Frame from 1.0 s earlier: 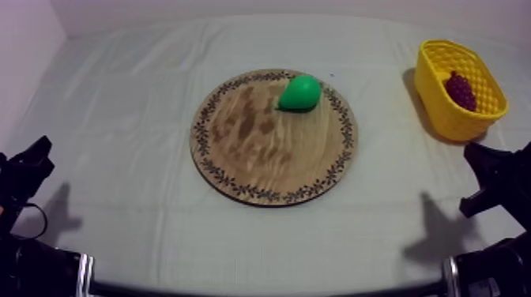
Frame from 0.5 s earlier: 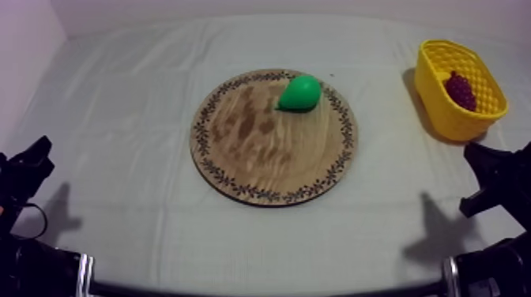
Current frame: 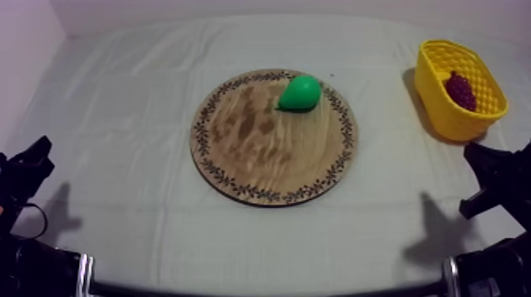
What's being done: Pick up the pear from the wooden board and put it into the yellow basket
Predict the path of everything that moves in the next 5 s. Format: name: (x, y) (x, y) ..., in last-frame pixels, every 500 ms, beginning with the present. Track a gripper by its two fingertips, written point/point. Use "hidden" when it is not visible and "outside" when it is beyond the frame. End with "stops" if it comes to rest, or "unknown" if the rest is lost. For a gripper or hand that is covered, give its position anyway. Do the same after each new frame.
green toy pear: (300, 93) (300, 93) (300, 93) (300, 93) (300, 93) (300, 93) (300, 93) (300, 93) (300, 93) (300, 91) (333, 23)
robot's right gripper: (471, 150)/(471, 150) (482, 129)/(483, 129) (472, 25)/(472, 25) outside (334, 4)/(334, 4) (320, 35)/(321, 30) (315, 64)/(318, 21) (311, 92)/(315, 52) (305, 108)/(310, 74) (302, 103)/(306, 79) (336, 39)/(347, 16)

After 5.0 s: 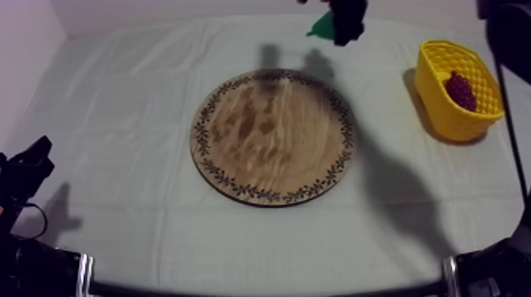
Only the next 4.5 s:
green toy pear: (333, 23) hidden (486, 18) (483, 69) (442, 79) (450, 97) stops
robot's right gripper: (336, 39)/(347, 16) outside (464, 10)/(493, 8) (464, 76)/(494, 76) (461, 79)/(500, 78) (477, 78)/(519, 77) (494, 103)/(521, 99) (488, 141)/(497, 138) (494, 144)/(495, 143) (494, 144)/(495, 144)

